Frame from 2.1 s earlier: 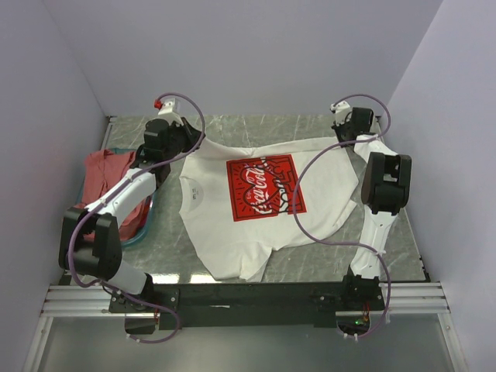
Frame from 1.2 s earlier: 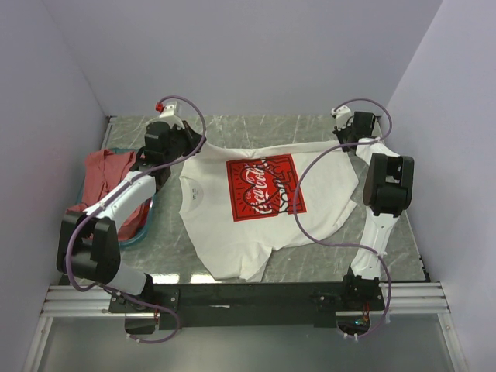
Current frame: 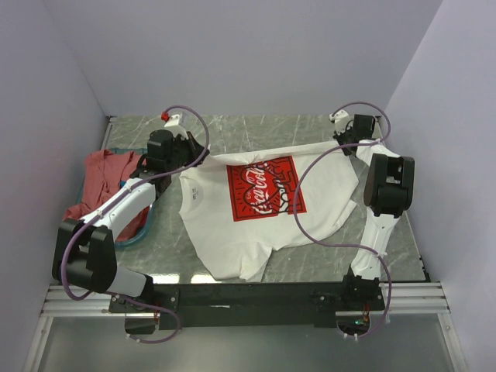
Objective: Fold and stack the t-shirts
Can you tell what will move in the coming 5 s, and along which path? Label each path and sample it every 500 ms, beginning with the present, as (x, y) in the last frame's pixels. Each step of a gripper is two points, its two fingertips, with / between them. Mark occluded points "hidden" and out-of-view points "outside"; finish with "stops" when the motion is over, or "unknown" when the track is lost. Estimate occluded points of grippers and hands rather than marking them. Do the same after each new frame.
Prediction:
robot's left gripper: (209, 151)/(209, 151) (208, 153)/(208, 153) (209, 155)/(209, 155) (209, 158)/(209, 158) (210, 160)/(210, 160) (211, 163)/(211, 163) (213, 168)/(213, 168) (217, 174)/(217, 174) (221, 180)/(221, 180) (217, 183)/(217, 183) (218, 198)/(228, 201)
robot's right gripper: (345, 147)/(345, 146) (345, 149)/(346, 148) (346, 149)/(347, 148) (346, 149)/(347, 149) (344, 152)/(351, 148) (349, 155)/(364, 146) (340, 150)/(354, 144) (337, 152)/(351, 148) stops

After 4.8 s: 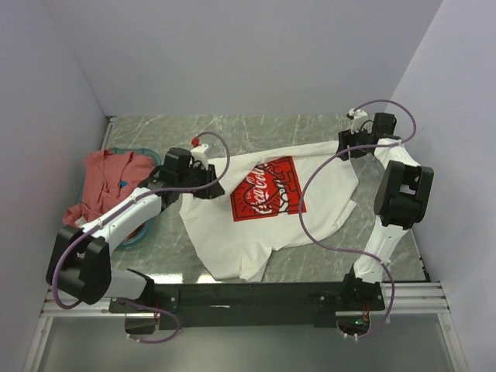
robot's left gripper: (220, 191)/(224, 192) (200, 182)/(214, 185) (178, 184)/(195, 185) (177, 184)/(195, 186) (179, 185)/(196, 187) (184, 186)/(201, 189) (209, 172)/(221, 175) (217, 175)/(227, 178) (222, 181)/(222, 181) (228, 181)/(228, 181) (241, 200)/(247, 202)
robot's right gripper: (337, 154)/(350, 150) (334, 158)/(347, 154) (338, 139)/(344, 140) (336, 142)/(340, 143) (335, 154)/(339, 154) (336, 156)/(340, 156) (324, 158)/(329, 156) (320, 173)/(324, 171) stops

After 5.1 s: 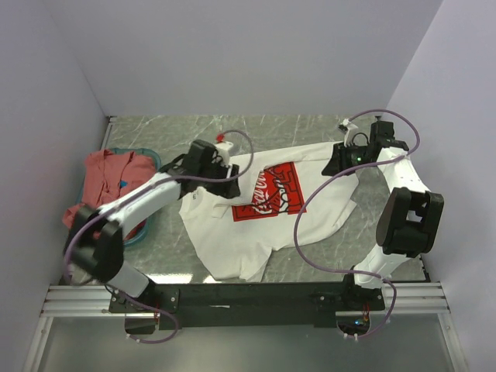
robot's left gripper: (226, 188)/(239, 193) (180, 178)/(191, 171) (184, 165)/(193, 159) (187, 166)/(193, 162) (189, 163)/(192, 161) (190, 161)/(193, 159) (191, 159)/(193, 158) (191, 159)/(193, 158) (189, 156)/(191, 155) (188, 153)/(190, 152) (187, 153)/(190, 151)
robot's right gripper: (322, 173)/(327, 171) (328, 168)/(333, 166) (328, 170)/(333, 169) (331, 162)/(337, 162) (346, 153)/(353, 155) (346, 156)/(351, 158) (344, 155)/(349, 157) (344, 157)/(346, 158) (349, 158)/(349, 158) stops

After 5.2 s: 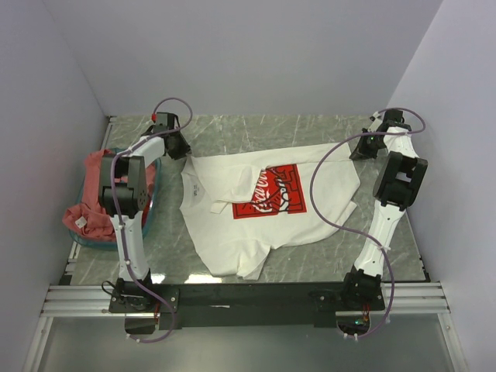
robot's left gripper: (186, 155)/(191, 152) (188, 157)/(193, 154) (192, 158)/(192, 157) (191, 149)/(191, 149) (192, 152)/(192, 152) (187, 143)/(197, 138) (149, 132)/(169, 127) (140, 183)/(162, 179) stops
robot's right gripper: (351, 158)/(351, 158) (351, 158)/(351, 158) (351, 158)/(351, 158) (354, 157)/(354, 157) (357, 154)/(357, 154) (354, 153)/(365, 156) (282, 188)/(284, 177) (253, 202)/(251, 191) (249, 199)/(248, 189) (248, 194)/(248, 194) (253, 195)/(253, 195)

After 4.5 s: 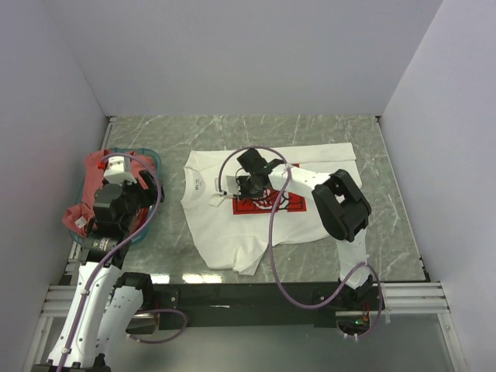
robot's left gripper: (139, 183)/(161, 179) (139, 184)/(161, 180) (149, 183)/(169, 181) (177, 187)/(190, 186) (190, 152)/(198, 147) (193, 155)/(199, 151) (196, 156)/(198, 154) (196, 155)/(196, 155) (196, 151)/(196, 151) (194, 150)/(194, 150) (192, 149)/(192, 149)
robot's right gripper: (248, 194)/(248, 194) (254, 195)/(254, 195) (259, 189)/(259, 189) (269, 191)/(269, 184) (319, 159)/(324, 156) (335, 157)/(340, 157) (343, 148)/(348, 150) (351, 153)/(356, 155) (351, 156)/(356, 159) (351, 158)/(351, 158) (352, 158)/(352, 158)

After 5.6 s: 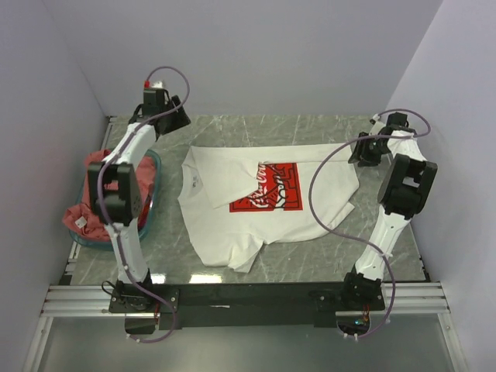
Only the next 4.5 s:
robot's left gripper: (176, 127)/(190, 121) (168, 153)/(185, 148) (200, 224)/(213, 216) (207, 261)/(222, 253) (198, 248)/(212, 237) (190, 246)/(204, 234) (192, 242)/(206, 232) (210, 242)/(225, 236) (217, 226)/(228, 222) (226, 227)/(233, 224)
robot's right gripper: (348, 162)/(357, 165) (329, 168)/(339, 167) (303, 223)/(307, 199) (306, 245)/(304, 222) (254, 263)/(242, 246) (242, 269)/(238, 264) (252, 216)/(252, 216) (262, 209)/(264, 203) (269, 201)/(272, 194) (272, 199)/(274, 193)

